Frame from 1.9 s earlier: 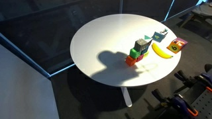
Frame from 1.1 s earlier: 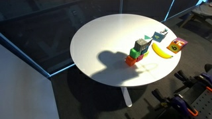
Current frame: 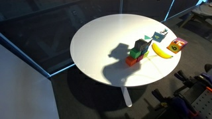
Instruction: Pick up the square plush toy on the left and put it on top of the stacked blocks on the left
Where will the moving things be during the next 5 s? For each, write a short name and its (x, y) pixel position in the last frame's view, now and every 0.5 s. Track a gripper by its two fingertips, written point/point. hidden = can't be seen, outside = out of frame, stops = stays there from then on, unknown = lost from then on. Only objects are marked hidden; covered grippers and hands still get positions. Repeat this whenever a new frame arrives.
gripper: (157, 0)/outside (156, 5)/(142, 5) (155, 8)/(142, 10) (154, 16)/(142, 19) (153, 18)/(142, 22) (153, 18)/(142, 22) (153, 23)/(143, 27) (152, 27)/(143, 31) (148, 30)/(141, 34) (148, 33)/(141, 37) (148, 35)/(141, 40)

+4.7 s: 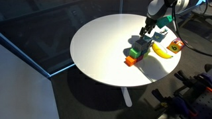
plush cube with zebra picture: (145, 42) (145, 42) (145, 42) (146, 42) (145, 41) (145, 35) (146, 30) (147, 27) (146, 26) (146, 24) (144, 27)
gripper: (148, 34)/(141, 38) (148, 35)/(141, 40) (148, 37)/(141, 41) (149, 39)/(143, 43) (148, 39)/(144, 41) (147, 34)/(145, 35) (148, 29)/(145, 30) (150, 24)/(147, 25) (150, 21)/(148, 22) (149, 21)/(146, 23) (146, 25)/(143, 26)

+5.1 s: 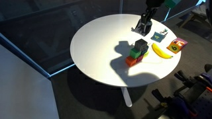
plush cube with zebra picture: (143, 28) (144, 30) (144, 32) (144, 35) (144, 36) stops
gripper: (145, 26)/(143, 28) (146, 29)/(144, 30) (147, 31)/(144, 32) (147, 33)/(144, 34) (147, 34)/(144, 36) (146, 35)/(143, 36) (145, 35)/(143, 37) (149, 33)/(140, 38) (150, 32)/(139, 37) (149, 31)/(139, 35) (149, 29)/(139, 33)

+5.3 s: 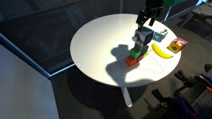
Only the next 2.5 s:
gripper: (150, 26)/(140, 31) (156, 19)/(145, 24) (172, 15)/(162, 21) (190, 16)/(179, 23) (197, 16)/(186, 22) (198, 14)/(185, 20)

